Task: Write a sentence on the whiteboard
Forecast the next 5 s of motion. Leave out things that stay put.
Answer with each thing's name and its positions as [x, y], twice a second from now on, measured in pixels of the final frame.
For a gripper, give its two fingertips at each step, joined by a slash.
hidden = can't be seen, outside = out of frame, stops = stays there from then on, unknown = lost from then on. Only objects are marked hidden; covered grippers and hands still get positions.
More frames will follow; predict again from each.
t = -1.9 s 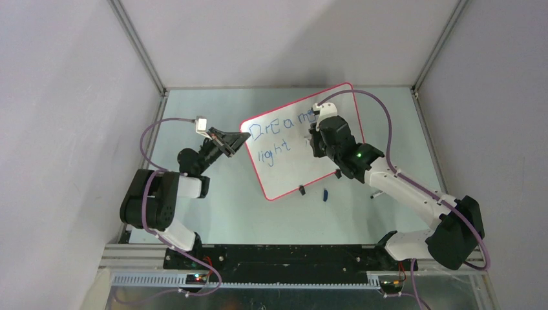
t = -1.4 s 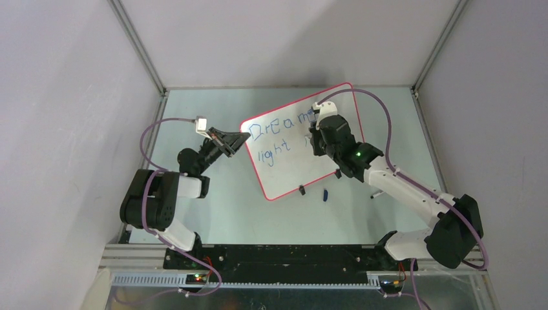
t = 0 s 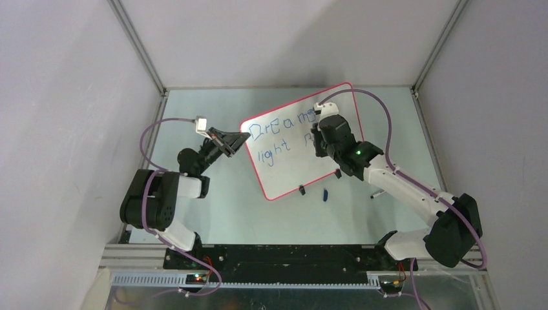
white marker with blue ink: [317, 143] [320, 141] [323, 138] [326, 136] stops
robot's right gripper: [316, 142]/[317, 142] [313, 144]/[314, 144] [324, 136]/[326, 135] [324, 136]/[326, 135] [325, 135]/[327, 135] [324, 134]/[326, 134] [323, 135]/[325, 135] [321, 137]/[323, 136] [323, 141]/[325, 141] [325, 139]/[326, 139] [325, 136]/[326, 136]

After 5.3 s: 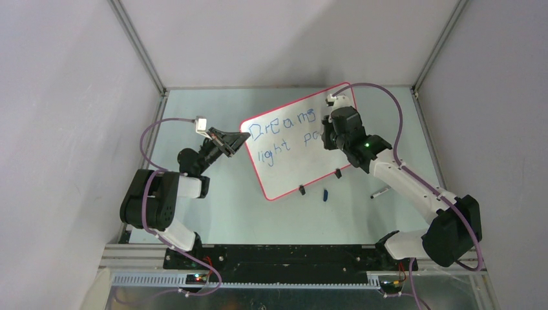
robot's right gripper: [325, 136]/[326, 136] [325, 135]/[327, 134] [325, 135]/[327, 135] [327, 138]/[329, 138] [330, 135]/[332, 135] [332, 130]/[333, 130] [331, 130]/[333, 130] [330, 131]/[332, 131] [329, 133]/[331, 133] [332, 132]/[334, 132] [334, 130]/[336, 130]

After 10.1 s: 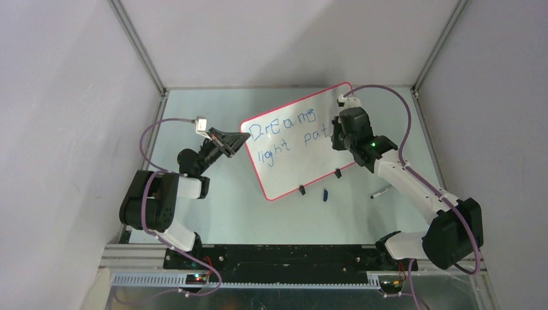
white marker with blue ink: [335, 135] [336, 133] [340, 128] [339, 124] [338, 124] [339, 129] [341, 136] [341, 135] [341, 130] stops
robot's right gripper: [334, 138]/[336, 137] [336, 135]/[338, 135] [339, 127]/[341, 127] [338, 124]/[340, 124] [338, 125]/[339, 125] [339, 130]/[341, 130] [341, 141]/[343, 141] [340, 136]/[342, 136] [340, 132]/[341, 132] stops

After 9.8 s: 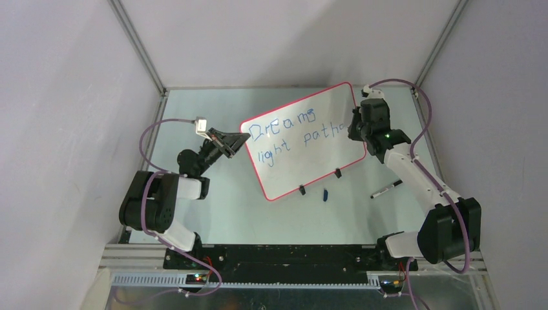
white marker with blue ink: [352, 127] [352, 129] [351, 132] [352, 130] [351, 128] [351, 128] [351, 129] [350, 131] [348, 132] [357, 133] [362, 145]
robot's left gripper: [249, 134]/[249, 134] [249, 134]/[249, 134] [249, 134]/[249, 134] [249, 134]/[249, 134] [249, 134]/[249, 134] [249, 134]/[249, 134] [249, 134]/[249, 134] [249, 134]/[249, 134] [249, 134]/[249, 134] [247, 134]/[250, 136] [234, 139]/[244, 144]
robot's right gripper: [351, 129]/[353, 129] [351, 132]/[353, 132] [350, 136]/[352, 136] [351, 133]/[352, 133] [350, 131]/[352, 131] [350, 131]/[352, 131] [351, 131]/[353, 132] [349, 133]/[351, 134] [346, 134]/[347, 134] [355, 131]/[356, 132] [360, 144]/[362, 144]

